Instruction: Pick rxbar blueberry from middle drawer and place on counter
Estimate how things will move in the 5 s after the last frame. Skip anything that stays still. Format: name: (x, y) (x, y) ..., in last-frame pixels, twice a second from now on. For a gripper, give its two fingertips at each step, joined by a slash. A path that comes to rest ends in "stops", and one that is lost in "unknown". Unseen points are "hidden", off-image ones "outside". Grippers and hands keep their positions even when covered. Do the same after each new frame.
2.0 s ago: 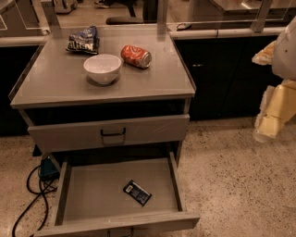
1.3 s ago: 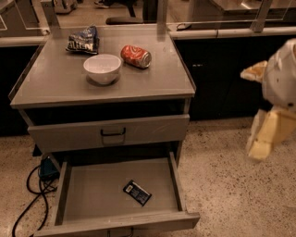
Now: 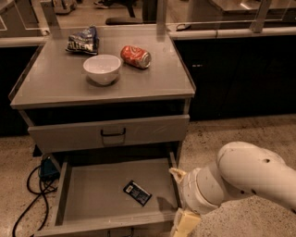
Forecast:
robot gripper with yellow fingers: (170, 170)/(176, 235) (165, 165)/(172, 231) (155, 150)/(161, 212) (153, 146)/(159, 205) (152, 150)/(157, 203) (153, 156)/(157, 206) (152, 163)/(156, 212) (143, 164)/(150, 210) (134, 168)/(142, 210) (135, 169)/(142, 211) (138, 170)/(141, 211)

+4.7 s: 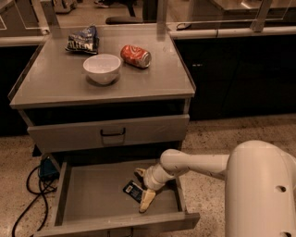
dark blue rxbar: (137, 193) (137, 193) (137, 193) (137, 192) (137, 190) (137, 190) (136, 192) (136, 188) (134, 182) (133, 171) (133, 168)
robot gripper with yellow fingers: (136, 170)/(142, 212) (139, 170)/(140, 210) (139, 171)/(140, 209) (138, 175)/(139, 207) (137, 177)/(138, 205) (136, 181)/(137, 203) (136, 185)/(137, 202) (136, 180)/(137, 198) (134, 173)/(136, 193) (132, 161)/(136, 182) (133, 158)/(136, 180)

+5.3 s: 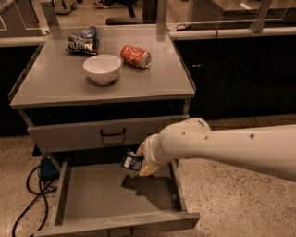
dark blue rxbar: (137, 163) (145, 132) (149, 116) (150, 103) (150, 80) (150, 66) (151, 59) (159, 69) (164, 76) stops
robot gripper with yellow fingers: (137, 153)/(141, 175) (146, 122)/(149, 147) (149, 105)/(152, 132) (150, 92)/(154, 118) (150, 68)/(158, 92) (150, 55)/(156, 81) (152, 49)/(157, 73) (159, 60)/(166, 79) (163, 69)/(169, 85) stops

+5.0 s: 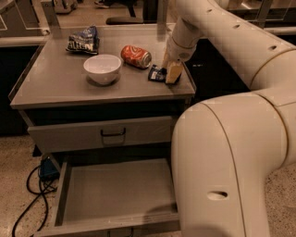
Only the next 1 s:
robot gripper with yellow fingers: (164, 67)/(169, 83) (162, 59)/(170, 84) (162, 48)/(174, 93)

